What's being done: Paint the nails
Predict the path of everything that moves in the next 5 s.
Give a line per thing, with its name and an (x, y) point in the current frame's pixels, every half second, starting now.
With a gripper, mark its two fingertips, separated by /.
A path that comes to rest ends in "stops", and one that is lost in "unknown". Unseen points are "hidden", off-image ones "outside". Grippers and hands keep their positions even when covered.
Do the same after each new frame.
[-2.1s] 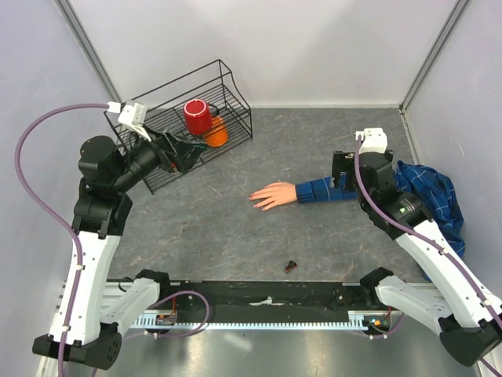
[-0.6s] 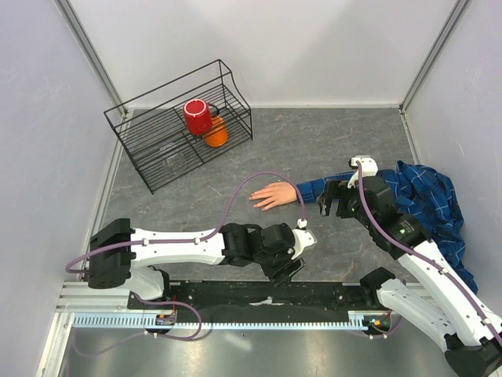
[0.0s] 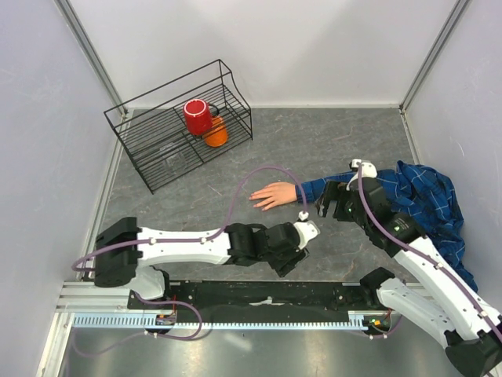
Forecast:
red nail polish bottle: hidden (289, 269) hidden hidden hidden (273, 238) (261, 245) (261, 244) (263, 241) (263, 240) (269, 234)
black nail polish brush cap: hidden (293, 264) hidden hidden hidden (268, 232) (257, 238) (257, 237) (259, 234) (260, 232) (268, 223)
robot's left gripper: (284, 252)/(293, 266) (280, 243)/(290, 257) (293, 257)/(300, 267) (292, 257)/(297, 264) (291, 262)/(292, 263) (275, 238)/(276, 239) (257, 238)/(258, 239) (258, 236)/(258, 236) (262, 234)/(262, 235) (258, 218)/(263, 229) (262, 206)/(266, 217)
robot's right gripper: (317, 203)/(344, 205) (299, 228)/(326, 226) (321, 222)/(349, 227) (326, 223)/(355, 229) (329, 226)/(358, 231) (300, 227)/(326, 222) (266, 248)/(271, 227) (263, 249)/(264, 236) (261, 249)/(261, 238) (263, 239)/(263, 236) (266, 233)/(267, 230)

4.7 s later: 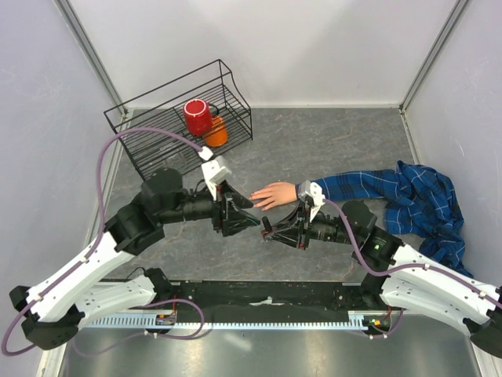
red nail polish bottle: (267, 234) (270, 234) (272, 235) (274, 235) (274, 226) hidden hidden (274, 243) (270, 237) hidden (265, 192)
black nail polish brush cap: (266, 223) (269, 223) (272, 225) (274, 224) (274, 216) hidden hidden (272, 233) (271, 228) hidden (264, 181)
robot's left gripper: (254, 205)/(261, 220) (268, 208)/(271, 221) (274, 215)/(274, 225) (278, 219)/(278, 226) (278, 221)/(278, 224) (276, 193)/(279, 194) (268, 198)/(278, 207) (274, 221)/(271, 235) (275, 232)/(273, 237) (273, 181)/(273, 181) (253, 169)/(272, 180)
robot's right gripper: (266, 233)/(267, 230) (267, 234)/(268, 231) (271, 236)/(271, 232) (274, 234)/(274, 230) (272, 230)/(272, 226) (268, 204)/(271, 201) (270, 218)/(272, 215) (270, 241)/(270, 236) (263, 244)/(264, 239) (258, 195)/(262, 193) (265, 184)/(268, 180)

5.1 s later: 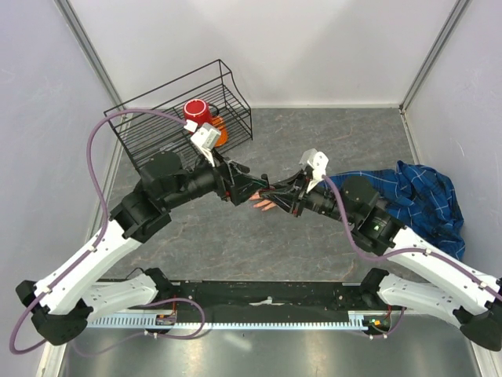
red nail polish bottle: (265, 192) (267, 213) (265, 203) (265, 187) hidden (260, 205) (259, 187) hidden (264, 201) (261, 200) (259, 189)
black nail polish brush cap: (264, 181) (268, 202) (268, 192) (267, 185) hidden (263, 196) (261, 177) hidden (264, 189) (262, 189) (261, 177)
robot's left gripper: (251, 169)/(266, 181) (268, 185)/(269, 196) (273, 195)/(271, 200) (270, 164)/(270, 164) (257, 166)/(272, 174) (267, 181)/(268, 191) (267, 180)/(267, 180) (260, 163)/(269, 166) (255, 169)/(261, 182) (265, 184)/(264, 193) (267, 183)/(267, 183)
robot's right gripper: (263, 191)/(265, 187) (266, 213)/(266, 209) (263, 210)/(263, 207) (254, 180)/(258, 177) (262, 192)/(265, 188) (261, 205)/(262, 201) (258, 197)/(259, 193) (254, 185)/(258, 181) (263, 194)/(265, 190) (262, 198)/(262, 194) (258, 195)/(259, 191)

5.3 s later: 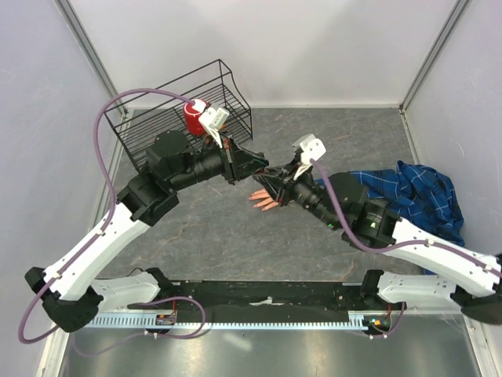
red nail polish bottle: (260, 174) (261, 193) (262, 197) (257, 199) (257, 184) hidden hidden (261, 198) (258, 190) (259, 178) (266, 184)
black nail polish brush cap: (261, 161) (261, 185) (263, 185) (258, 187) (260, 171) hidden hidden (264, 186) (262, 179) (261, 167) (266, 172)
robot's left gripper: (269, 161)/(269, 161) (254, 165)/(267, 173) (257, 174)/(257, 184) (261, 179)/(259, 186) (268, 157)/(268, 157) (261, 168)/(274, 178) (257, 173)/(257, 188) (264, 177)/(262, 185) (268, 179)/(268, 179) (263, 166)/(266, 166) (247, 163)/(254, 174)
robot's right gripper: (255, 175)/(259, 172) (260, 191)/(263, 187) (261, 198)/(262, 193) (256, 199)/(256, 195) (255, 172)/(259, 169) (262, 188)/(266, 184) (265, 193)/(265, 189) (261, 199)/(260, 195) (259, 195)/(259, 191) (257, 182)/(261, 179) (265, 185)/(267, 182)

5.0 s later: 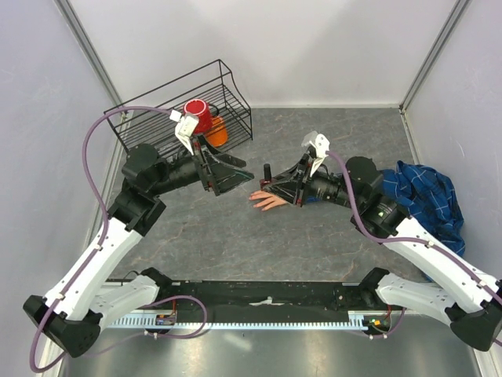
red nail polish bottle: (266, 184) (263, 183) (262, 181) (263, 183) (261, 192) (258, 201) (257, 196) (257, 183) hidden hidden (260, 197)
black nail polish brush cap: (267, 171) (265, 171) (265, 170) hidden hidden (260, 191) (260, 185) (258, 169) hidden hidden (259, 186)
robot's left gripper: (247, 163)/(254, 174) (261, 176)/(259, 186) (273, 182)/(273, 182) (269, 168)/(269, 168) (254, 164)/(264, 174) (262, 180)/(261, 190) (265, 185)/(265, 188) (263, 167)/(263, 167) (265, 176)/(274, 183) (251, 169)/(265, 181) (252, 176)/(264, 183)
robot's right gripper: (265, 185)/(267, 182) (261, 199)/(261, 195) (261, 199)/(260, 195) (259, 184)/(263, 181) (265, 192)/(267, 188) (259, 204)/(259, 200) (258, 202)/(257, 198) (253, 185)/(257, 181) (260, 191)/(264, 187) (262, 194)/(264, 190) (260, 198)/(262, 193)

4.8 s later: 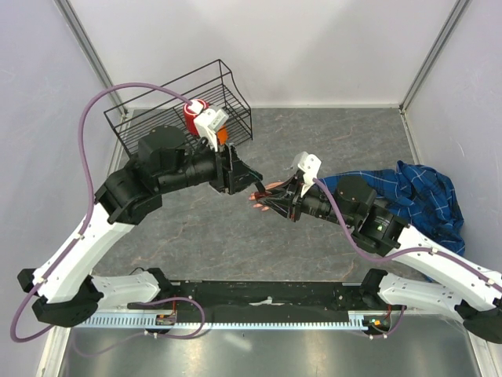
red nail polish bottle: (260, 196) (259, 197) (259, 198) (258, 197) (257, 198) (256, 199) (256, 199) (256, 200) (256, 201) (272, 189) (296, 170)
black nail polish brush cap: (259, 185) (259, 187) (258, 188) (256, 187) (255, 186) (254, 185) (253, 185) (252, 185) (249, 182) (246, 185) (244, 190)
robot's left gripper: (251, 169)/(262, 175) (256, 181)/(265, 186) (260, 183)/(260, 183) (258, 181)/(259, 182) (257, 180)/(257, 180) (256, 179)/(256, 180) (254, 179)/(255, 180) (253, 179)/(254, 180) (251, 177)/(252, 178) (234, 160)/(235, 161) (239, 187)/(240, 187)
robot's right gripper: (260, 197)/(262, 193) (259, 198)/(262, 194) (258, 199)/(261, 195) (258, 200)/(260, 195) (257, 201)/(259, 196) (257, 201)/(259, 197) (256, 202)/(258, 198) (256, 202)/(258, 198) (256, 203)/(258, 199) (273, 198)/(276, 194) (308, 166)/(313, 164)

